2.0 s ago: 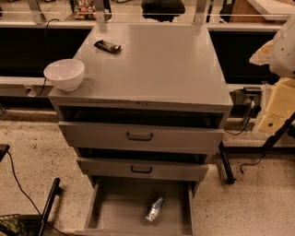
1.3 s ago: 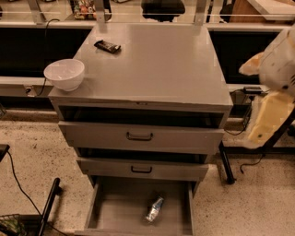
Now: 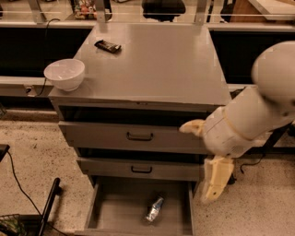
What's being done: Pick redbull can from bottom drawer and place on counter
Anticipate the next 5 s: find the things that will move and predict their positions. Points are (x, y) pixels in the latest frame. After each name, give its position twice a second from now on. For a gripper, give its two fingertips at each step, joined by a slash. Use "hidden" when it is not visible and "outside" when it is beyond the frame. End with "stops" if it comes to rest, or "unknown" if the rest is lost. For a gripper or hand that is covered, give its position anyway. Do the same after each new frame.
robot gripper: (180, 130)/(204, 201) (157, 163)/(197, 234) (148, 169)/(192, 234) (140, 172)/(185, 234) (140, 170)/(183, 234) (124, 176)/(172, 230) (114, 180)/(165, 226) (106, 189)/(158, 228) (103, 201)/(155, 233) (104, 206)/(154, 234) (116, 200)/(160, 232)

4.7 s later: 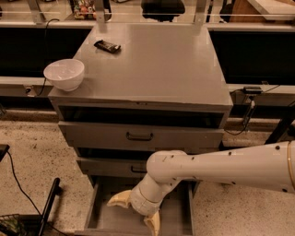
robot gripper: (107, 205)/(156, 234) (120, 197)/(162, 230) (124, 195)/(164, 228) (121, 198)/(160, 224) (122, 200)/(160, 222) (131, 202)/(168, 224) (133, 201)/(170, 223) (134, 196)/(170, 217) (138, 194)/(172, 215) (140, 195)/(173, 216) (139, 196)/(171, 217)

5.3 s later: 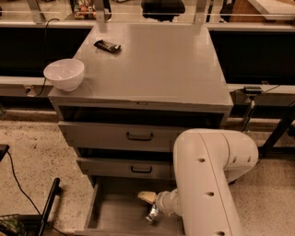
silver and blue Red Bull can: (155, 210) (155, 210) (155, 211) (155, 211) (155, 211) (155, 211) (155, 211) (155, 211) (153, 210) (150, 208) (149, 207)
robot gripper: (138, 196)/(169, 217) (137, 196)/(167, 217) (138, 197)/(165, 219) (138, 197)/(165, 219) (139, 196)/(165, 219) (140, 197)/(166, 220) (141, 198)/(166, 220) (143, 201)/(164, 219) (144, 203)/(160, 217) (146, 205)/(155, 214) (146, 205)/(152, 211)

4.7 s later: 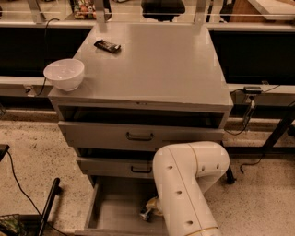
silver and blue Red Bull can: (149, 208) (148, 206) (147, 204) (147, 205) (148, 204) (151, 200) (157, 195) (160, 191) (161, 178) (162, 161) (163, 144)
robot gripper: (146, 206)/(153, 212) (146, 205)/(152, 211) (146, 204)/(151, 209) (146, 206)/(150, 210) (147, 205)/(150, 208) (150, 203)/(153, 206) (156, 198)/(159, 201) (159, 194)/(162, 197) (160, 181)/(162, 184) (161, 165)/(164, 167) (162, 148)/(165, 151)

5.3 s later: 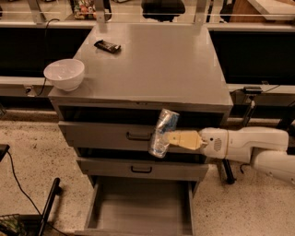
silver and blue Red Bull can: (164, 134) (162, 116) (161, 98) (169, 77) (173, 64) (169, 67) (167, 72) (166, 76) (166, 80) (165, 83) (165, 83)
robot gripper: (164, 137)/(166, 140) (161, 119)/(164, 122) (161, 100)/(164, 103) (169, 77)/(171, 84) (173, 63)/(176, 73) (169, 65)/(174, 77) (167, 70)/(174, 82) (167, 73)/(173, 85) (167, 76)/(174, 88) (164, 69)/(175, 88) (163, 56)/(176, 88)

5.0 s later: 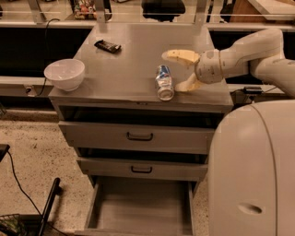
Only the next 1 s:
robot gripper: (163, 56)/(176, 88) (168, 66)/(180, 89) (181, 60)/(195, 93)

